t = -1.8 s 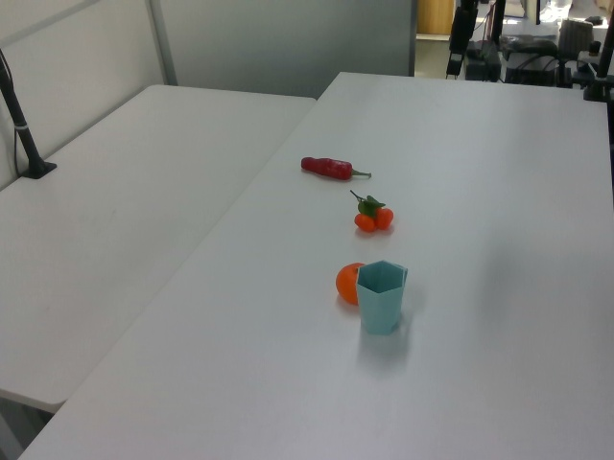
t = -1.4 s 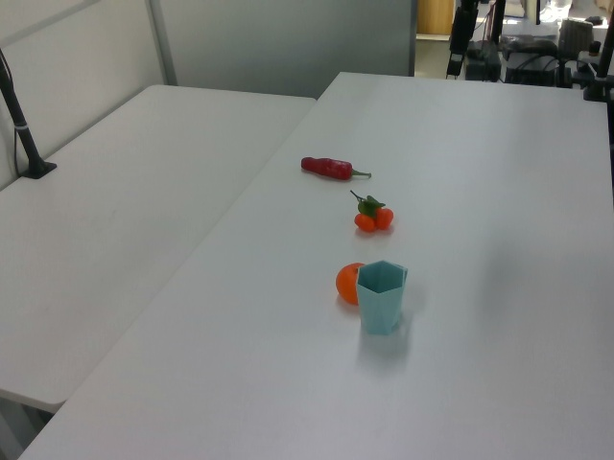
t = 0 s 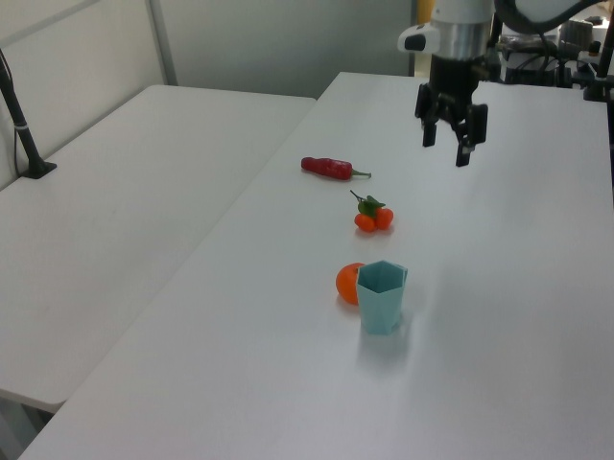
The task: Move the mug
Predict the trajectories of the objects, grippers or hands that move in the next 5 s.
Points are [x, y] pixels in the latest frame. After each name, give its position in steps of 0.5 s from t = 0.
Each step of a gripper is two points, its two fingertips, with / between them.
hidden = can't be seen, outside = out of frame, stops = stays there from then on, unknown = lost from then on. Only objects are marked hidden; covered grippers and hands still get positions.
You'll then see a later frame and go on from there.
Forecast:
teal hexagonal mug: [382, 296] [382, 296] [382, 296] [380, 296] [377, 296] [375, 291] [375, 265] [390, 209] [418, 152] [446, 112] [469, 119]
gripper: [430, 145]/[461, 163] [401, 197]/[434, 218] [389, 240]/[421, 263] [395, 267]/[411, 280] [399, 275]/[409, 282] [398, 273]/[407, 281] [397, 250]/[406, 258] [413, 199]/[421, 206] [450, 131]/[457, 137] [480, 97]/[484, 101] [501, 106]/[504, 110]

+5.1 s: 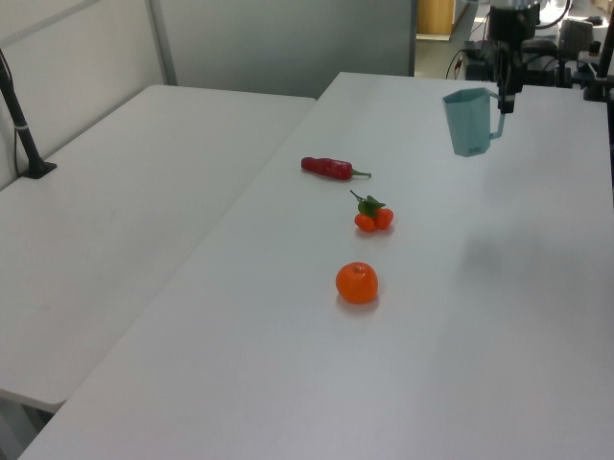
teal hexagonal mug: [471, 121] [475, 143] [475, 155] [470, 173] [468, 178] stops
gripper: [503, 109]/[506, 113] [508, 131]/[509, 136] [506, 148]/[506, 153] [500, 170]/[501, 175] [498, 173]/[498, 179] [499, 172]/[500, 180] [502, 163]/[503, 182] [507, 128]/[504, 145] [511, 64]/[499, 80] [502, 34]/[486, 44] [463, 43]/[452, 53]

